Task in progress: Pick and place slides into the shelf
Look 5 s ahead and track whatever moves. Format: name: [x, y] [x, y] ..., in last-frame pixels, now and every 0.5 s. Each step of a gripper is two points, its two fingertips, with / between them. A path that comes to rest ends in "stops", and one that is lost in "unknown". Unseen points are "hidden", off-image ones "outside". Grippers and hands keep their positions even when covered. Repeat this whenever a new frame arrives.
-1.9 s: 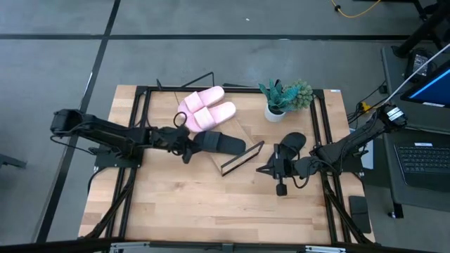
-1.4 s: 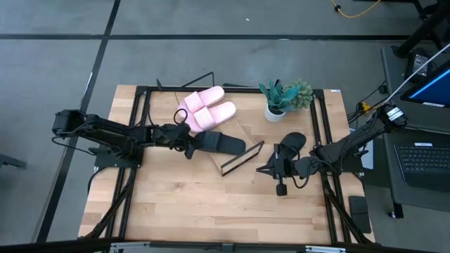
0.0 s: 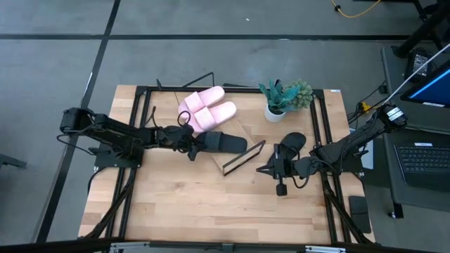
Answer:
black slide sandal: [221, 143] [221, 143] [221, 142] [221, 141] [221, 139] [221, 137] [222, 135] [223, 133] stops
robot's left gripper: [205, 144]/[208, 147] [206, 144]/[208, 147] [206, 144]/[208, 147] [207, 145]/[207, 145] [209, 143]/[209, 144] [208, 141]/[208, 141] [210, 144]/[210, 144] [216, 142]/[216, 142] stops

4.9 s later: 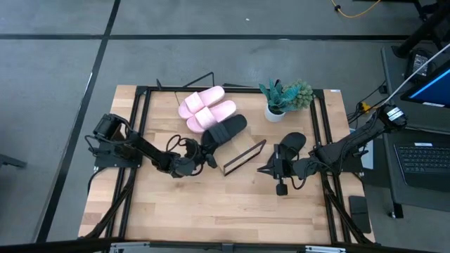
robot's left gripper: [218, 143]/[218, 143] [218, 146]/[218, 146] [217, 143]/[217, 143] [215, 141]/[215, 141] [215, 141]/[216, 141] [212, 138]/[215, 139] [213, 139]/[215, 140] [214, 142]/[216, 144] [218, 145]/[220, 147] [224, 149]/[224, 149] [228, 146]/[228, 146]

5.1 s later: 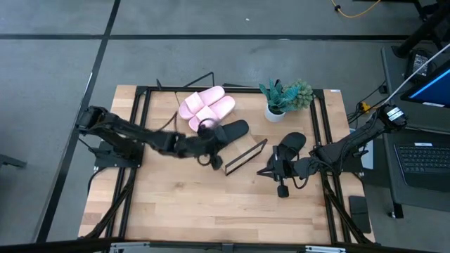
robot's left gripper: [228, 144]/[228, 144] [229, 137]/[229, 137] [225, 133]/[225, 133] [226, 138]/[226, 138] [220, 135]/[220, 135] stops
robot's right gripper: [257, 174]/[257, 173] [257, 174]/[257, 173] [256, 174]/[256, 173] [272, 158]/[272, 158] [295, 151]/[295, 150] [298, 147]/[298, 147] [296, 153]/[297, 152] [295, 158]/[300, 152] [295, 158]/[300, 152] [294, 154]/[300, 149] [296, 151]/[301, 147]

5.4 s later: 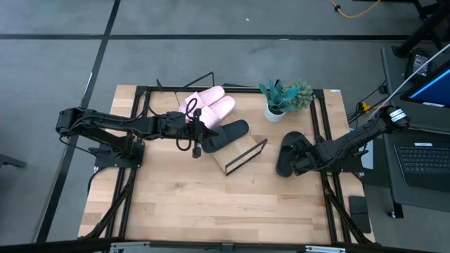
black slide sandal: [289, 154] [290, 151] [288, 136] [281, 129] [270, 134] [259, 138] [247, 144] [238, 144] [236, 139] stops
robot's left gripper: [219, 135]/[219, 135] [219, 135]/[219, 135] [219, 135]/[219, 135] [220, 136]/[220, 136] [221, 138]/[221, 140] [222, 139]/[222, 146] [223, 142]/[222, 148] [223, 142]/[222, 148] [223, 139]/[223, 144] stops
robot's right gripper: [298, 149]/[299, 149] [299, 142]/[299, 141] [298, 122]/[299, 122] [285, 117]/[285, 117] [276, 121]/[277, 120] [263, 128]/[263, 127] [249, 135]/[249, 134] [241, 133]/[241, 133] [236, 132]/[236, 131] stops

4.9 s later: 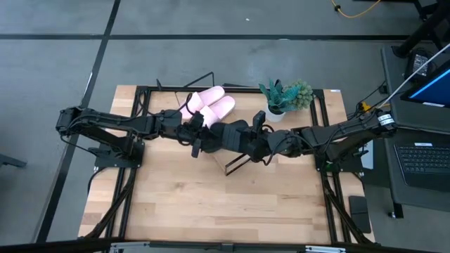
black slide sandal: [236, 138] [236, 138] [236, 138] [234, 134] [233, 130] [228, 128] [221, 127] [225, 132] [226, 138] [231, 144] [234, 150]
robot's left gripper: [222, 138]/[222, 143] [224, 137]/[224, 142] [225, 137]/[225, 140] [225, 139]/[225, 140] [223, 137]/[223, 137] [215, 132]/[215, 132] [210, 134]/[210, 134] [216, 138]/[216, 138] [218, 145]/[218, 145] [225, 152]/[225, 152] [226, 155]/[226, 155]
robot's right gripper: [237, 131]/[237, 130] [236, 131]/[236, 131] [236, 132]/[236, 131] [236, 133]/[236, 130] [243, 134]/[245, 125] [258, 137]/[258, 136] [264, 149]/[264, 149] [262, 143]/[262, 143] [260, 146]/[260, 146] [259, 157]/[259, 157] [261, 163]/[261, 163]

